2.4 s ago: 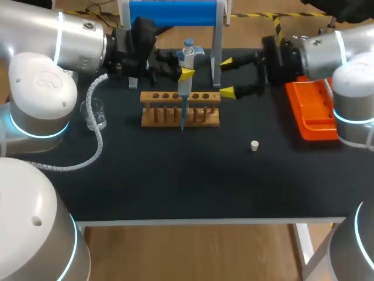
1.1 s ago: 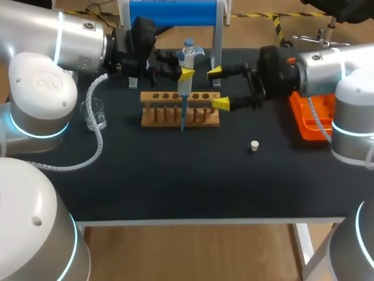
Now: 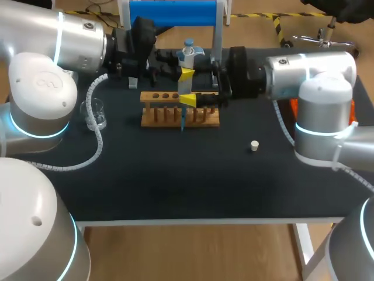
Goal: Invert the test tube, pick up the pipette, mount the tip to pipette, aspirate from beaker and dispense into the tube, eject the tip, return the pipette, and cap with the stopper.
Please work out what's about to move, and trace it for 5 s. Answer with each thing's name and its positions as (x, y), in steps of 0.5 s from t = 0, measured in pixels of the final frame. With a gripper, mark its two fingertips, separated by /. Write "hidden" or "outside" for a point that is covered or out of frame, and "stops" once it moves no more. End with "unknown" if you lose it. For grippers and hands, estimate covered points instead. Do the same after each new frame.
white and blue pipette: (186, 75) (186, 75) (186, 75) (186, 74) (187, 74) (213, 64) (240, 55) (269, 49) (300, 46) (325, 45) (341, 50)
clear pipette tip: (182, 125) (182, 125) (182, 125) (183, 124) (185, 124) (210, 116) (234, 108) (260, 103) (286, 99) (308, 98) (321, 101)
robot's left gripper: (191, 64)/(193, 71) (191, 64)/(193, 71) (191, 64)/(193, 71) (191, 63)/(193, 70) (192, 63)/(194, 70) (189, 56)/(197, 80) stops
robot's right gripper: (177, 97)/(175, 74) (173, 94)/(172, 71) (170, 91)/(170, 72) (169, 84)/(169, 78) (170, 85)/(170, 79) (185, 81)/(184, 75) (220, 70)/(218, 64) (256, 62)/(253, 56) (288, 55)/(284, 50) (314, 55)/(310, 50) (331, 60)/(327, 55)

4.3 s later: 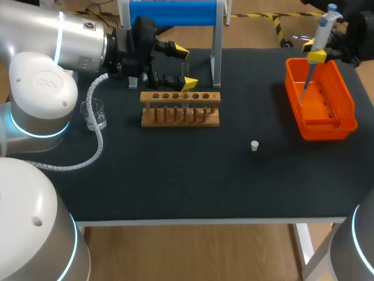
white and blue pipette: (319, 43) (335, 48) (347, 52) (347, 55) stops
clear pipette tip: (302, 97) (316, 100) (327, 102) stops
robot's left gripper: (189, 55)/(197, 80) (189, 55)/(197, 80) (189, 55)/(197, 80) (189, 55)/(197, 80) (189, 55)/(197, 80) (189, 55)/(197, 80) (189, 55)/(197, 80) (191, 53)/(199, 79) (218, 33)/(230, 56) (261, 13)/(274, 34) (284, 16)/(295, 32)
robot's right gripper: (305, 55)/(301, 50) (326, 58)/(322, 52) (333, 63)/(329, 58) (333, 67)/(329, 61) stops

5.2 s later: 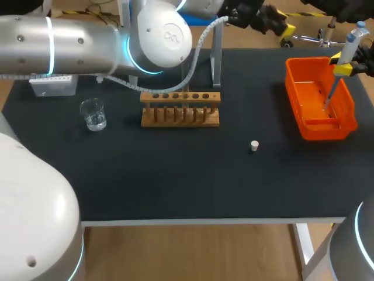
robot's left gripper: (287, 19)/(294, 29) (290, 24)/(291, 24) (308, 15)/(308, 15) (326, 15)/(326, 15) (337, 18)/(337, 18) (349, 19)/(349, 19) (352, 26)/(352, 26) (355, 27)/(355, 27) (354, 32)/(354, 32) (352, 33)/(352, 33) (349, 39)/(349, 39)

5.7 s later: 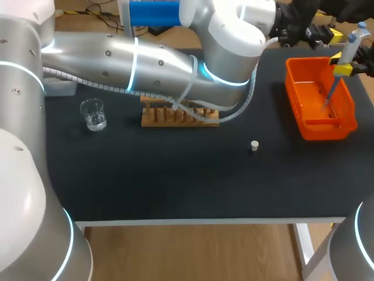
clear pipette tip: (325, 104) (325, 104) (325, 104) (325, 104) (325, 104) (325, 105) (325, 106) (325, 106) (329, 112) stops
robot's left gripper: (341, 36)/(341, 36) (342, 32)/(342, 32) (349, 24)/(349, 24) (355, 24)/(355, 24) (356, 27)/(356, 27) (355, 30)/(355, 30) (354, 33)/(354, 33) (354, 35)/(354, 35) (353, 38)/(353, 38) (353, 34)/(353, 34) (356, 24)/(356, 24)

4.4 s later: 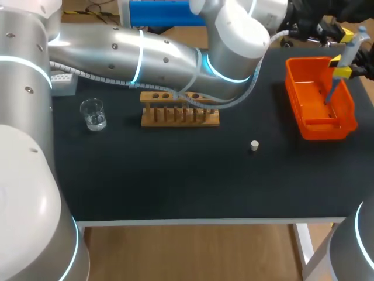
robot's left gripper: (353, 36)/(353, 36) (356, 26)/(356, 26) (346, 18)/(352, 25) (327, 8)/(338, 27) (304, 18)/(314, 38) (272, 37)/(283, 59) (245, 61)/(256, 84) (223, 72)/(230, 96) (204, 75)/(212, 98) (202, 76)/(211, 100) (202, 70)/(211, 93)

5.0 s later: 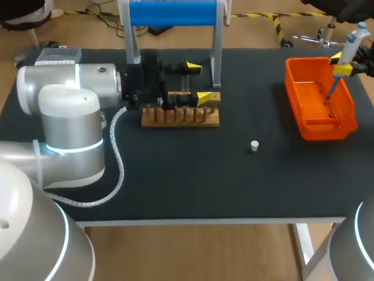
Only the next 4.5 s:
white and blue pipette: (347, 57) (347, 57) (346, 58) (337, 61) (311, 68) (270, 81) (233, 92) (212, 95) (208, 91) (206, 91)
robot's right gripper: (332, 68)/(328, 63) (332, 68)/(328, 63) (332, 68)/(328, 63) (325, 71)/(321, 66) (299, 79)/(295, 73) (257, 95)/(253, 89) (219, 108)/(215, 102) (197, 110)/(194, 103) (193, 104)/(190, 97) (190, 105)/(188, 98)

